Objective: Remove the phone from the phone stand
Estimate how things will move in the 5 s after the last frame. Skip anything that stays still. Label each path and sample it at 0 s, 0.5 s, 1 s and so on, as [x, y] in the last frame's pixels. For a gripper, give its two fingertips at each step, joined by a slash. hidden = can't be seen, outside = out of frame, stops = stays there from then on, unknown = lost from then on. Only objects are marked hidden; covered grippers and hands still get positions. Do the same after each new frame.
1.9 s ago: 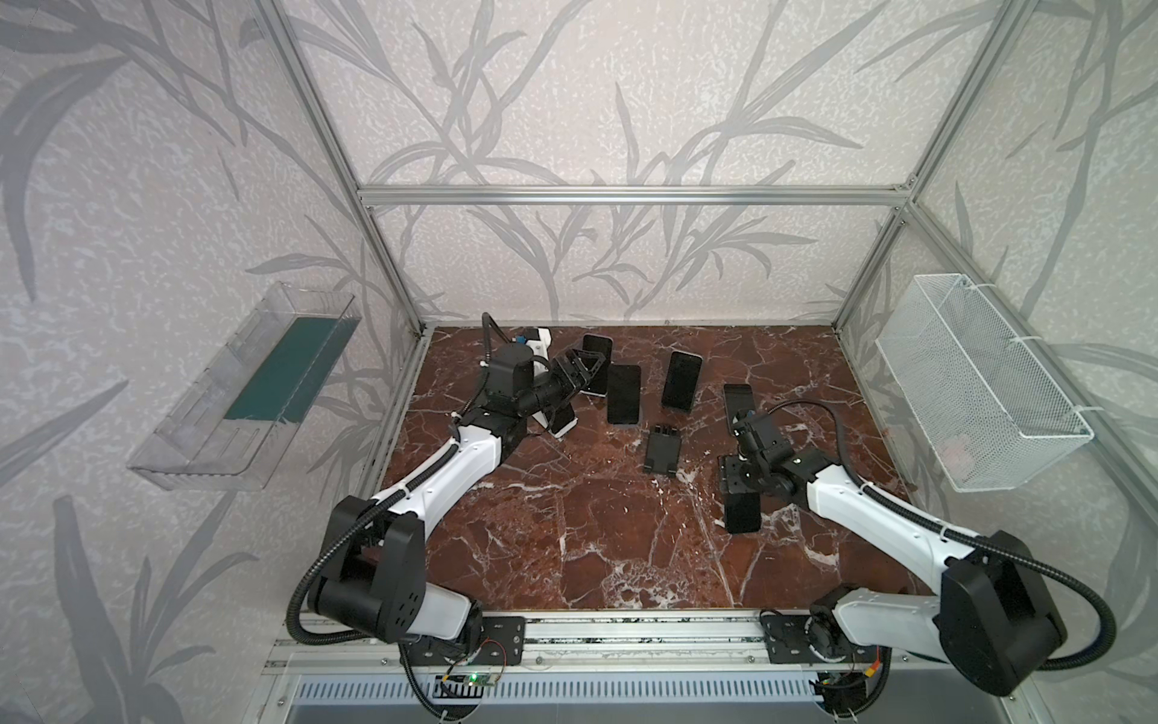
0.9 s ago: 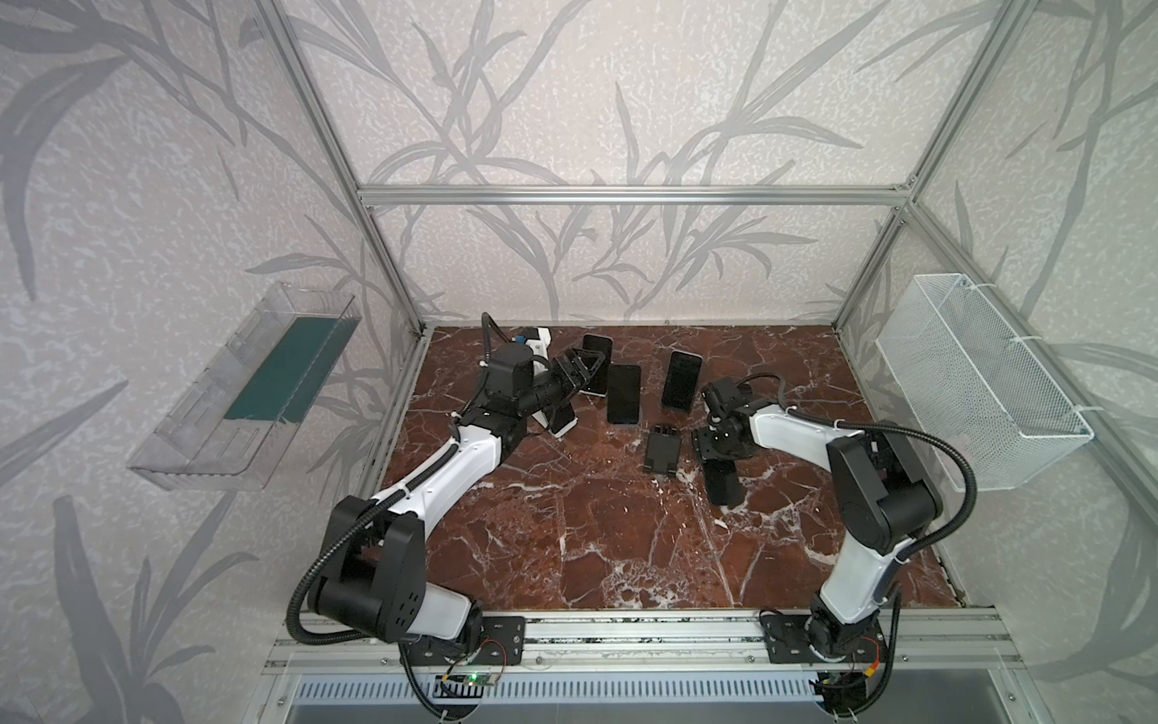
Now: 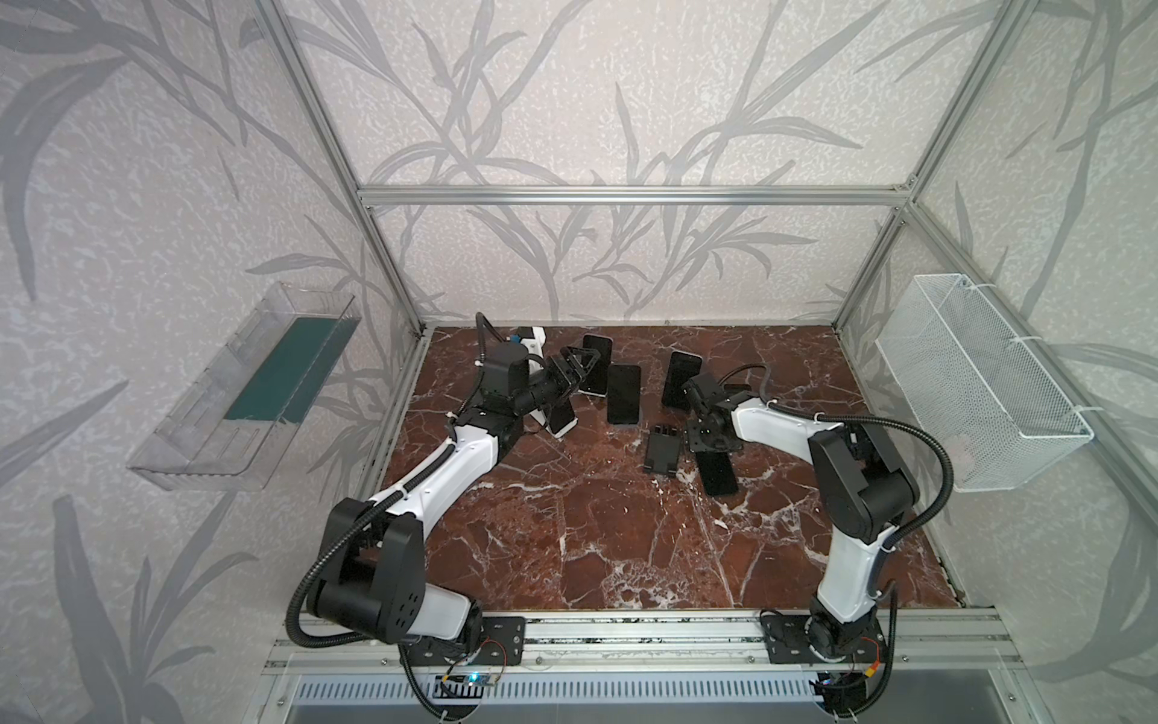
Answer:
black phone stand: [662, 451] [662, 451] [662, 451] [662, 451] [662, 451] [662, 451] [663, 451] [661, 452] [647, 458] [612, 469] [507, 442]
robot's left gripper: [582, 372]/[597, 354] [580, 371]/[596, 353] [581, 371]/[596, 353] [576, 374]/[595, 356] [623, 408]/[668, 415] [648, 447]/[692, 462] [649, 443]/[689, 456] [649, 439]/[683, 449] [652, 442]/[678, 451] [595, 457]/[623, 463] [487, 444]/[515, 430]
robot's right gripper: [692, 443]/[724, 441] [695, 442]/[725, 441] [695, 437]/[725, 436] [694, 409]/[730, 406] [716, 428]/[757, 428] [751, 420]/[791, 432] [751, 416]/[789, 430] [745, 434]/[777, 450] [736, 434]/[768, 450] stops

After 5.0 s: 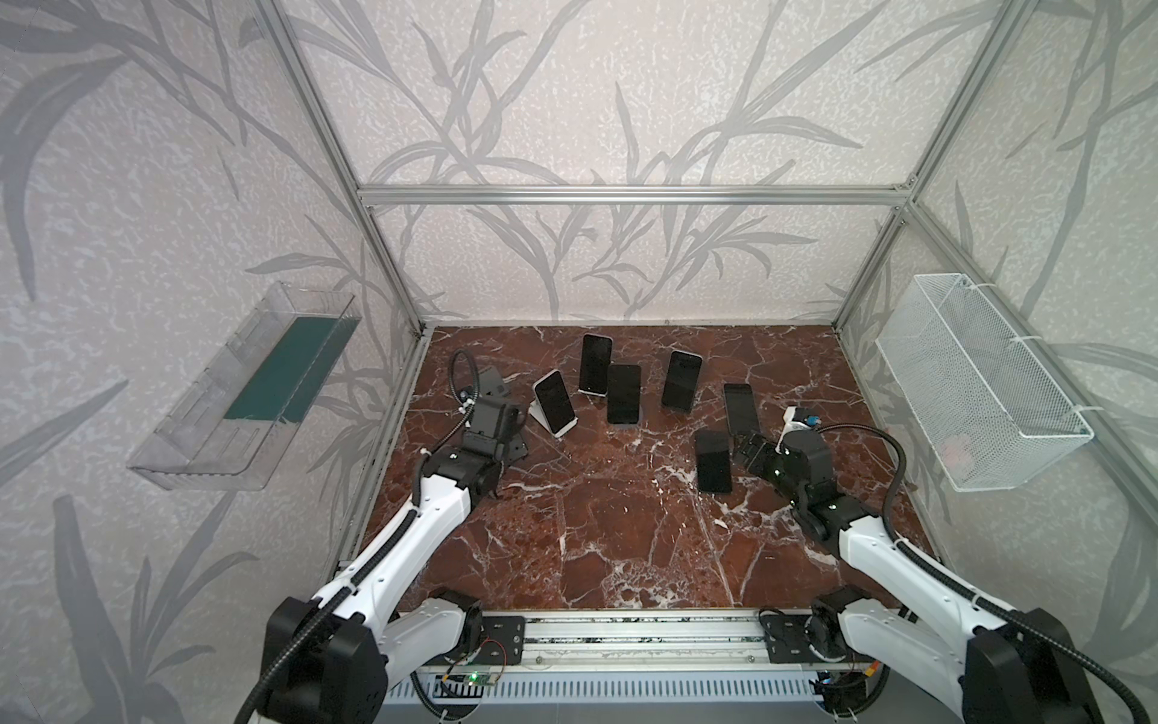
robot's left gripper: [487, 444]/[515, 430] [484, 427]/[508, 411] [484, 428]/[510, 412] [475, 422]/[511, 401] [480, 374]/[516, 353] [530, 353]/[564, 341] [543, 361]/[573, 347] [551, 364]/[579, 352] [543, 357]/[572, 347] [527, 354]/[559, 344] [514, 363]/[547, 346]
robot's right gripper: [737, 433]/[768, 448] [739, 433]/[771, 447] [738, 433]/[769, 447] [738, 433]/[769, 447] [728, 440]/[759, 453] [725, 440]/[759, 450] [722, 440]/[756, 449] [717, 444]/[752, 452] [701, 449]/[739, 449] [689, 447]/[725, 445] [685, 451]/[721, 447]

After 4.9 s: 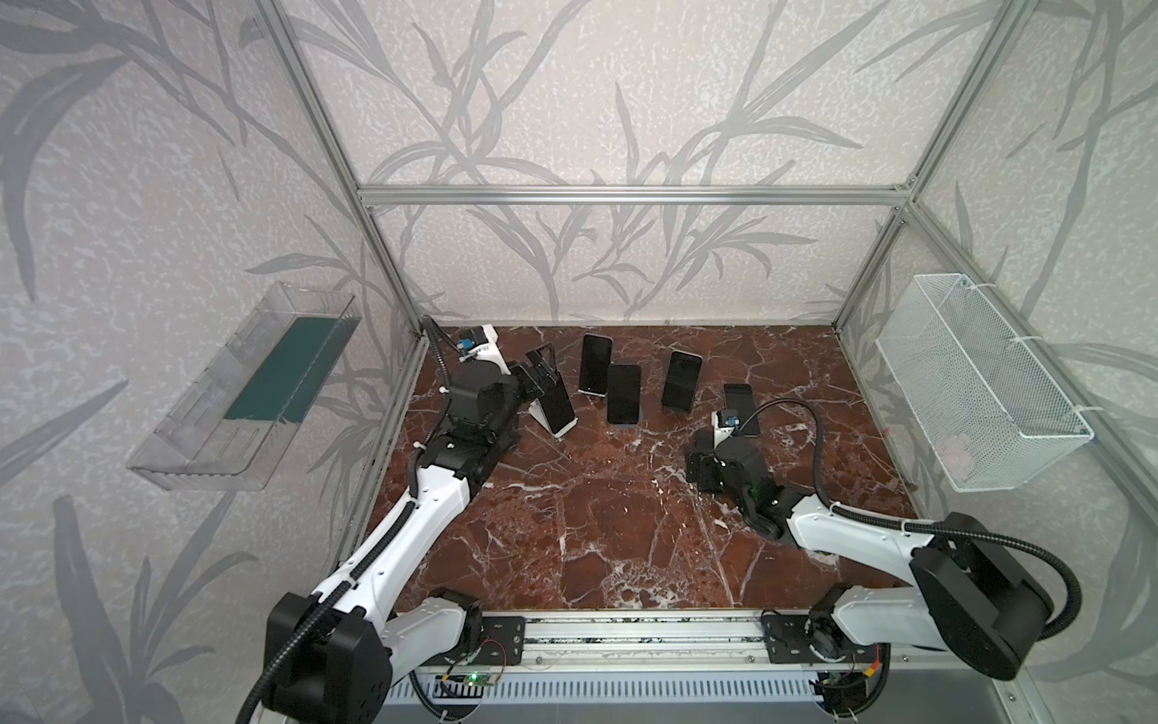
robot's left gripper: [518, 361]/[551, 346] [511, 366]/[544, 346] [498, 373]/[530, 348] [483, 376]/[510, 347] stops
robot's right gripper: [686, 449]/[723, 446] [685, 445]/[724, 439] [653, 408]/[695, 401] [562, 419]/[595, 396] [539, 397]/[573, 374] [527, 393]/[560, 368] [524, 391]/[557, 368] [529, 390]/[554, 375] stops

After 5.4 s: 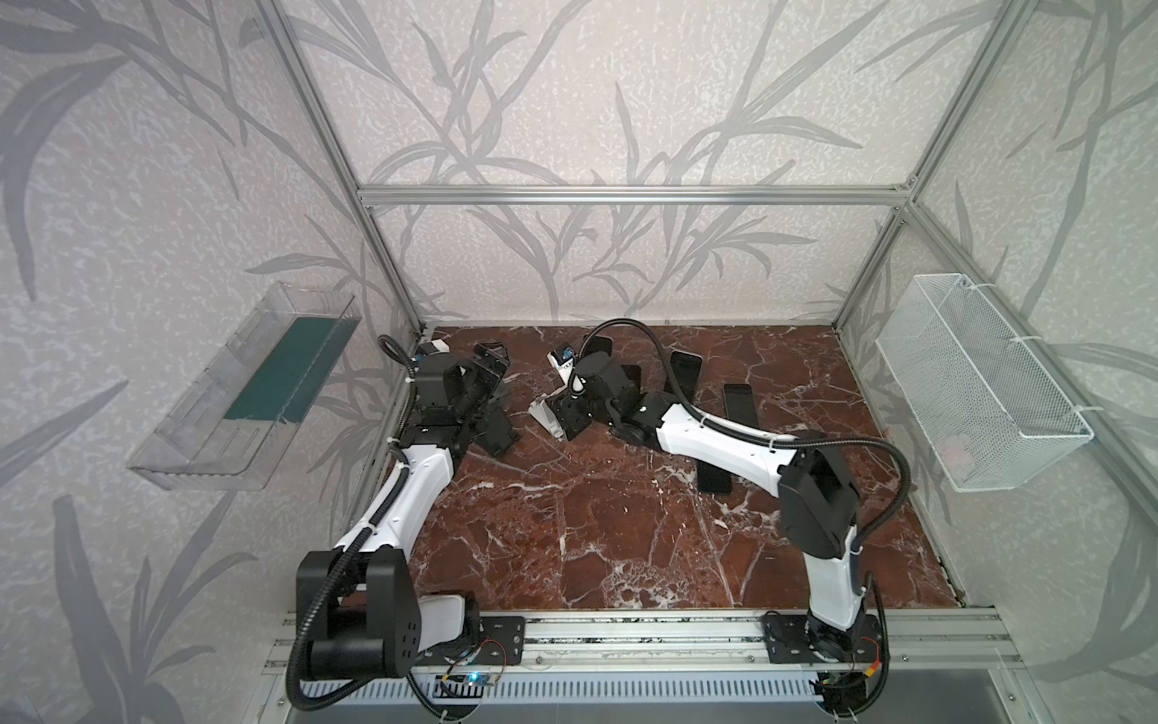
white-edged phone: [568, 409] [651, 429] [740, 450] [787, 460] [790, 468] [776, 472] [762, 476] stops
robot's left gripper: [489, 372]/[504, 344] [514, 372]/[532, 347] [559, 377]/[579, 356] [584, 383]/[603, 364] [595, 391]/[615, 372] stops
robot's right gripper: [546, 401]/[572, 381] [618, 410]/[649, 390] [731, 425]/[769, 415] [778, 436]/[817, 435] [771, 443]/[809, 443] [753, 449]/[787, 450] [742, 453]/[773, 455] stops

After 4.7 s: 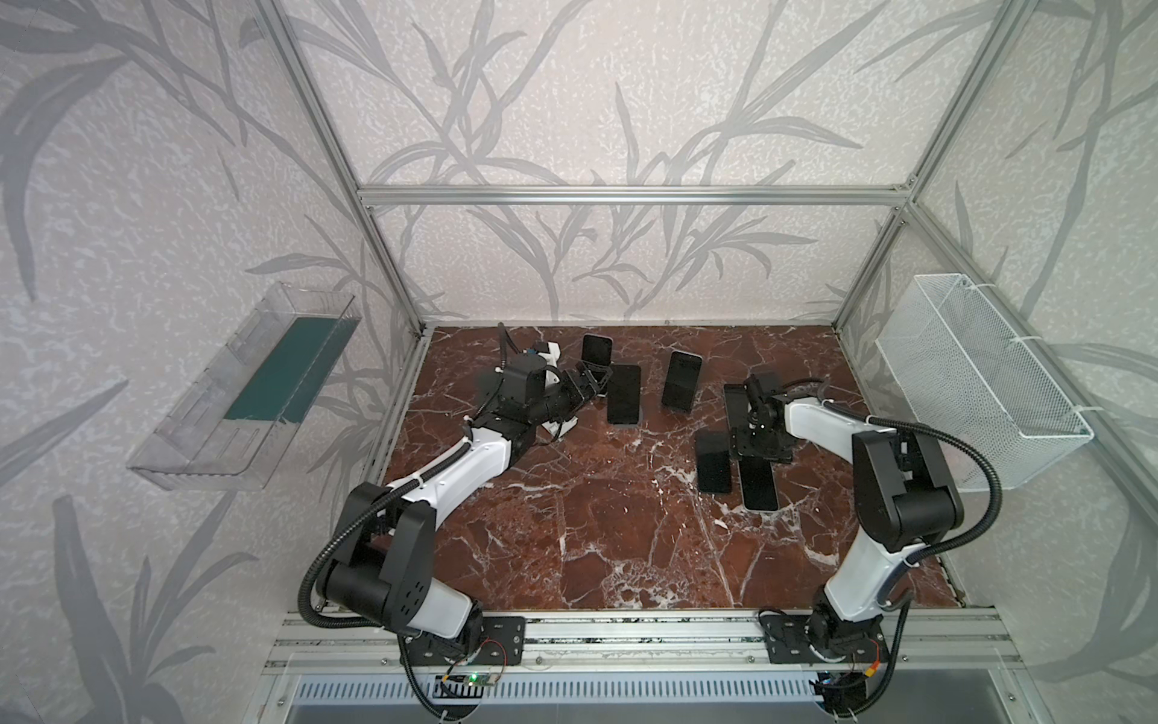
robot's left gripper: [591, 390]/[611, 372] [591, 390]/[610, 371] [590, 390]/[610, 371] [586, 392]/[609, 372] [563, 387]/[588, 364] [525, 376]/[544, 348] [527, 376]/[546, 348] stops
robot's right gripper: [734, 455]/[767, 457] [733, 454]/[764, 457] [730, 452]/[763, 457] [735, 420]/[773, 426] [708, 410]/[748, 409] [639, 388]/[678, 384] [609, 359]/[653, 360] [600, 357]/[642, 357] [611, 372]/[649, 374] [613, 379]/[643, 381] [609, 374]/[639, 375]

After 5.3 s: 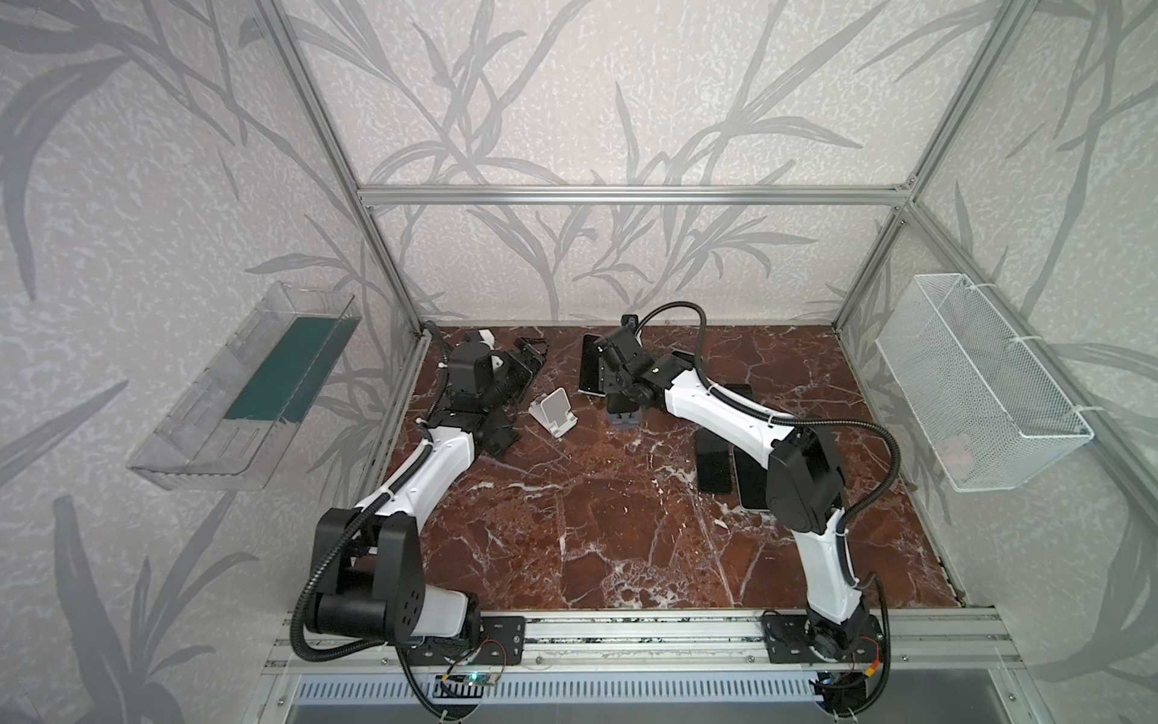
black phone: [622, 384] [628, 386] [642, 386] [669, 400] [687, 427] [670, 456] [669, 466] [671, 467] stops
robot's left gripper: [533, 368]/[548, 342] [535, 370]/[549, 343] [540, 372]/[555, 346] [551, 376]/[567, 350] [562, 382]/[580, 358] [566, 386]/[584, 363] stops
robot's right gripper: [608, 368]/[639, 367] [613, 370]/[644, 369] [624, 368]/[657, 365] [656, 384]/[690, 382] [673, 415]/[706, 412] [649, 444]/[681, 442] [651, 452]/[682, 451] [655, 452]/[686, 451] stops

